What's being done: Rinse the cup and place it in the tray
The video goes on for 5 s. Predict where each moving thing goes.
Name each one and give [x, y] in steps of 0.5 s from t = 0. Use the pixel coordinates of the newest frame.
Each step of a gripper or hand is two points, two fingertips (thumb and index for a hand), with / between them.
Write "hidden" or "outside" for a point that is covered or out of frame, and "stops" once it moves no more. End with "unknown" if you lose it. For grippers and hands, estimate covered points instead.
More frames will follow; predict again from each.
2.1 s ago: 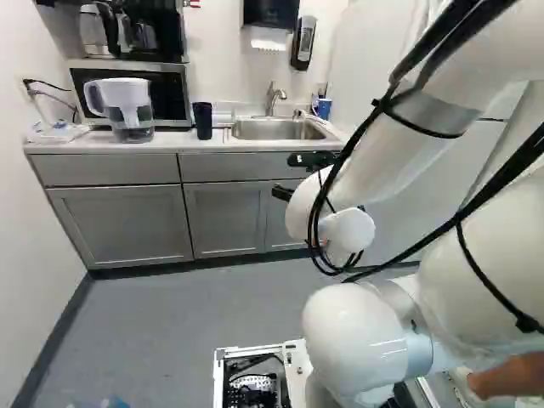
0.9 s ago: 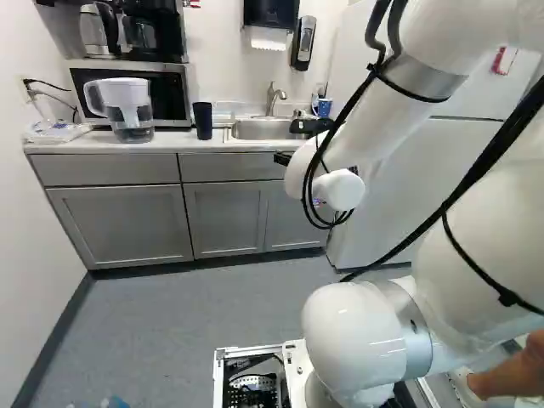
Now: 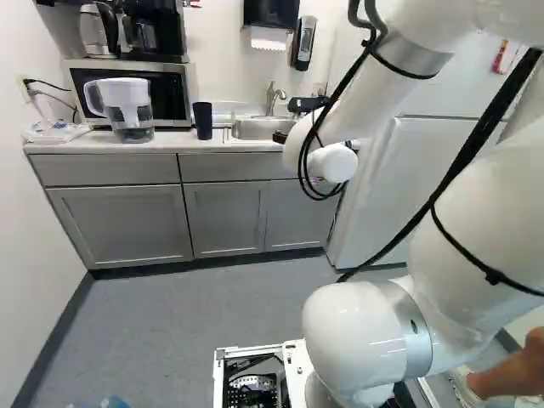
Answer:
black robot gripper: [276, 133]/[324, 133] [275, 128]/[322, 127] [275, 122]/[321, 121] [275, 115]/[321, 114] [275, 110]/[320, 109] [275, 104]/[320, 104] [275, 98]/[320, 98] [275, 91]/[319, 91] [276, 83]/[319, 84] stops

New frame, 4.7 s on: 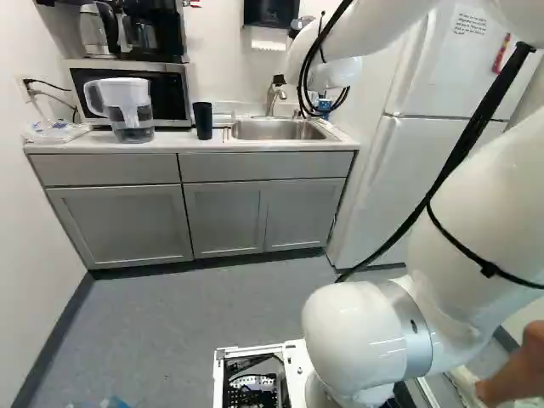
metal faucet lever: [271, 88] [267, 88] [269, 88] [269, 90] [289, 92] [309, 94] [321, 95] stops

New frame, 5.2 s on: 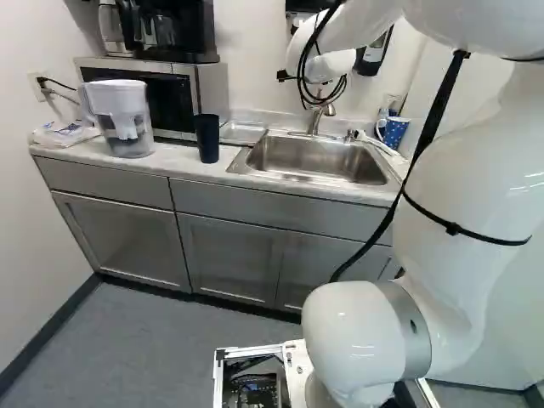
black robot gripper: [280, 79]/[320, 81] [283, 85]/[322, 87] [285, 88]/[323, 90] [287, 91]/[324, 93] [288, 92]/[325, 94] [288, 93]/[325, 95] [288, 93]/[325, 95] [287, 92]/[324, 94] stops
human hand: outside outside outside outside outside outside [0, 186]/[2, 203] [0, 186]/[5, 205] [1, 184]/[8, 202] [4, 184]/[10, 204] [9, 184]/[14, 204]

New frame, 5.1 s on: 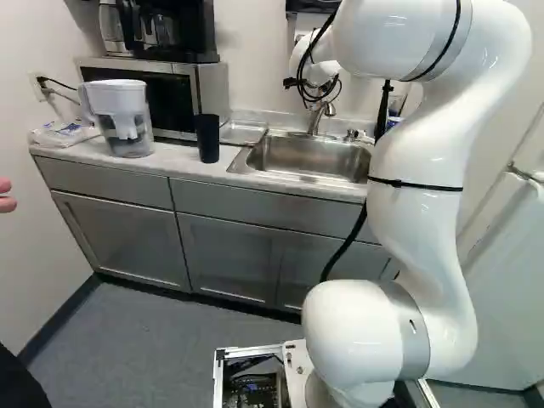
black robot gripper: [286, 88]/[323, 89] [286, 87]/[323, 89] [286, 87]/[323, 88] [286, 87]/[323, 89] [286, 87]/[323, 89] [287, 82]/[326, 85] [291, 82]/[331, 84] [299, 88]/[339, 91] [307, 99]/[347, 102] [309, 112]/[350, 115] [309, 118]/[351, 122]
human hand: [9, 184]/[15, 204] [12, 182]/[18, 202] [15, 183]/[20, 202] [19, 182]/[22, 200] [20, 180]/[22, 198] [17, 177]/[20, 196] [14, 176]/[19, 195] [15, 176]/[20, 194] [15, 175]/[20, 194] [15, 179]/[21, 197] [13, 184]/[18, 203]

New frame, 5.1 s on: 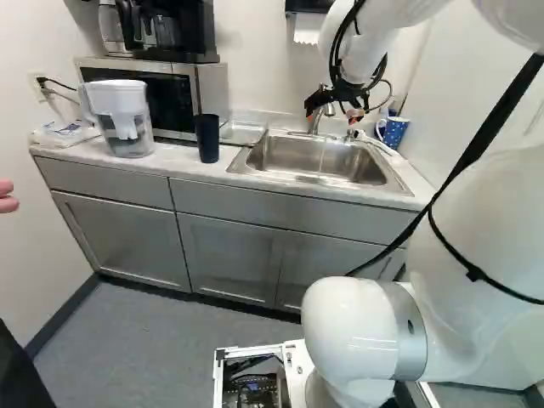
black robot gripper: [309, 119]/[351, 122] [307, 118]/[349, 121] [303, 115]/[346, 119] [293, 109]/[336, 112] [280, 104]/[323, 106] [267, 99]/[309, 101] [253, 97]/[295, 98] [237, 95]/[280, 96] [221, 94]/[264, 95] [206, 94]/[248, 93] [191, 93]/[234, 92]

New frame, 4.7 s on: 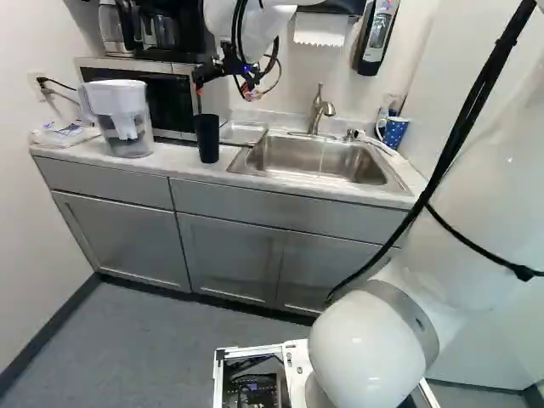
black robot gripper: [200, 94]/[242, 93] [184, 93]/[229, 91] [176, 93]/[220, 91] [179, 103]/[223, 100] [182, 111]/[225, 108] [184, 118]/[227, 114] [184, 123]/[227, 121] [184, 128]/[228, 126] [185, 132]/[229, 131] [185, 135]/[230, 134] [186, 140]/[231, 139]

